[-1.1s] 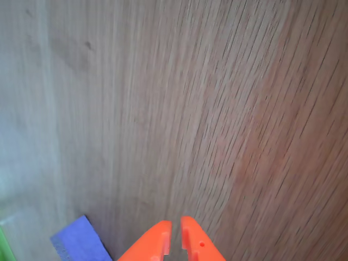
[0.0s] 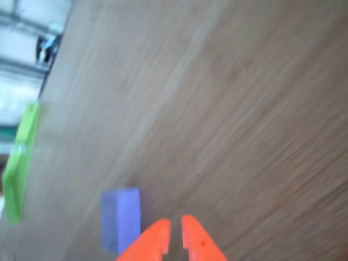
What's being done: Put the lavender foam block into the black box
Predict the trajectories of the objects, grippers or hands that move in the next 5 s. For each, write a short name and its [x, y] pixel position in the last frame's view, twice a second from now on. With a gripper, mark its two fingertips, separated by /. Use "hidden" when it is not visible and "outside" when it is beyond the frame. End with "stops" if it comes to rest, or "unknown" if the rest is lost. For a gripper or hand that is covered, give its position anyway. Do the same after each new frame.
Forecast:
lavender foam block: [120, 221] [128, 207] [148, 185] [176, 158] [205, 131] [187, 141] [169, 150] [153, 159] [141, 167] [140, 182] [153, 208]
orange gripper: [167, 220]/[185, 215] [169, 222]/[184, 218] [160, 221]/[184, 218] [145, 219]/[184, 218] [130, 216]/[184, 217] [103, 220]/[184, 218] [76, 223]/[184, 219] [54, 226]/[184, 220] [39, 229]/[185, 219] [46, 228]/[185, 218] [88, 223]/[185, 218]

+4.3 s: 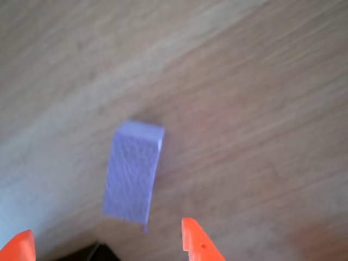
lavender foam block: [134, 172] [147, 198] [161, 224] [168, 239] [166, 239] [165, 238] [187, 192] hidden hidden hidden hidden
orange gripper: [30, 231]/[185, 218] [71, 225]/[185, 218] [112, 220]/[185, 218] [136, 217]/[185, 219] [132, 217]/[185, 219] [128, 217]/[185, 219] [89, 222]/[186, 217] [96, 224]/[186, 216] [149, 222]/[185, 216] [170, 221]/[185, 216] [170, 221]/[185, 216]

